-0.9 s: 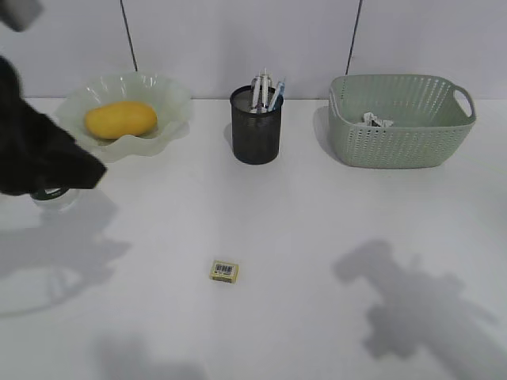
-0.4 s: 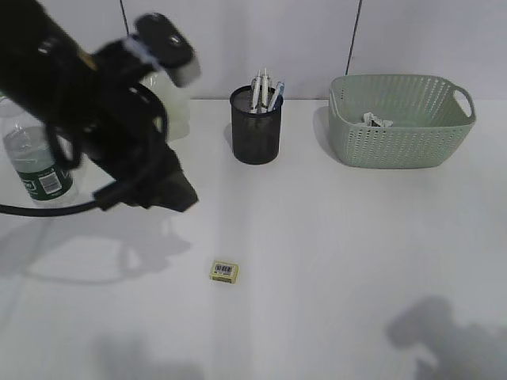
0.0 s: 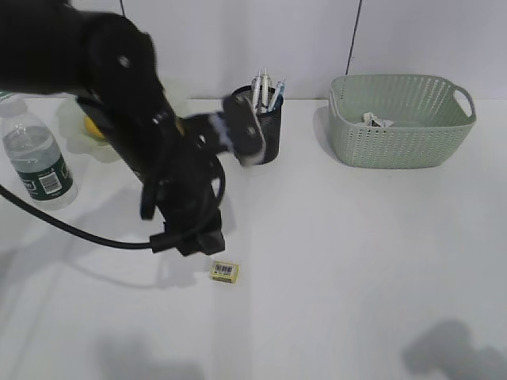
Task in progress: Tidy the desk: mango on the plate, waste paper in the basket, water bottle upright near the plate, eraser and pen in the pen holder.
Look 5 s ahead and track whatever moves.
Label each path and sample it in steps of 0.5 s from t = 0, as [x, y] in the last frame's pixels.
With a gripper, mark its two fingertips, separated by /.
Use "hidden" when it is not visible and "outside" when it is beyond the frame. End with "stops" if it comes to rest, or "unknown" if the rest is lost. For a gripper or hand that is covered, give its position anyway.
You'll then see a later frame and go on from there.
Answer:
small yellow eraser: [224, 272] [224, 272] [225, 274] [236, 239] [246, 204] hidden hidden hidden hidden hidden hidden
robot's left gripper: [207, 209]/[215, 246] [214, 239]/[213, 276] [224, 250]/[223, 281] [225, 263]/[225, 280] [235, 227]/[236, 241] [248, 76]/[255, 88] [241, 45]/[250, 54] [248, 76]/[258, 83] [243, 75]/[265, 89] [236, 36]/[262, 52] [106, 19]/[137, 36]

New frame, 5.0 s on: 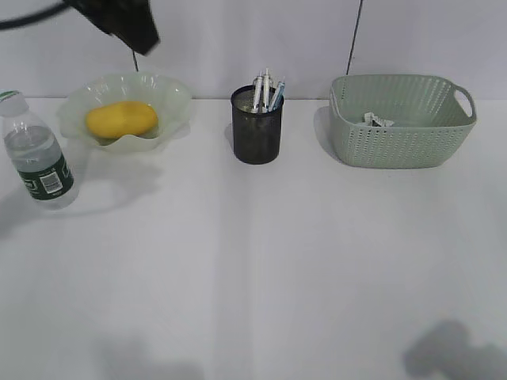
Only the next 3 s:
robot's left gripper: [115, 24]/[145, 42] outside outside outside stops

